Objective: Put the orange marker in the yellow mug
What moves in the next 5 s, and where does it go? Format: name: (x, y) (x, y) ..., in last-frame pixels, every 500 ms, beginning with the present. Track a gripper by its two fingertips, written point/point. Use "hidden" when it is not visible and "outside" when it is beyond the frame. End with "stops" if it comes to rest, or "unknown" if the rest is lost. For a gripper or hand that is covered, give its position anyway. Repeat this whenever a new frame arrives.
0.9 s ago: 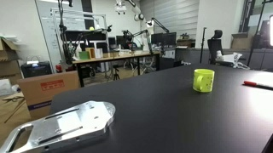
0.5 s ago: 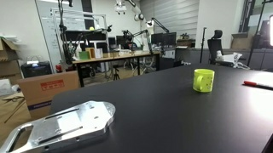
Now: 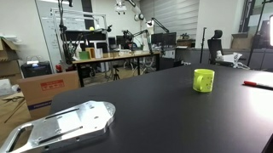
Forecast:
orange marker: (261, 86) (261, 86) (261, 86) (261, 86) (261, 86) (261, 86) (261, 86) (261, 86) (261, 85) (256, 79) (240, 61)
gripper: outside outside outside/(271, 26) (271, 38)/(267, 40) (267, 44)/(263, 46) (265, 65)/(260, 68) (268, 77)/(263, 81) (266, 85)/(262, 88) (271, 87)/(268, 87) (261, 81)/(257, 81) (241, 60)/(237, 59)

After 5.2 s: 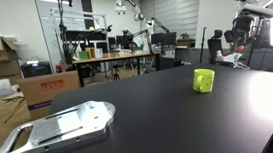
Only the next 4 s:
orange marker: (233, 51) (224, 30) (224, 31) (224, 31) (218, 36) (212, 45) (209, 57) (208, 67) (205, 76)
gripper: (235, 48)/(231, 47) (227, 30)/(223, 28) (228, 31)/(224, 29) (228, 30)/(224, 28) (223, 34)/(219, 32) (215, 47)/(210, 45) (212, 56)/(207, 55) (212, 64)/(207, 63) (216, 56)/(202, 53)

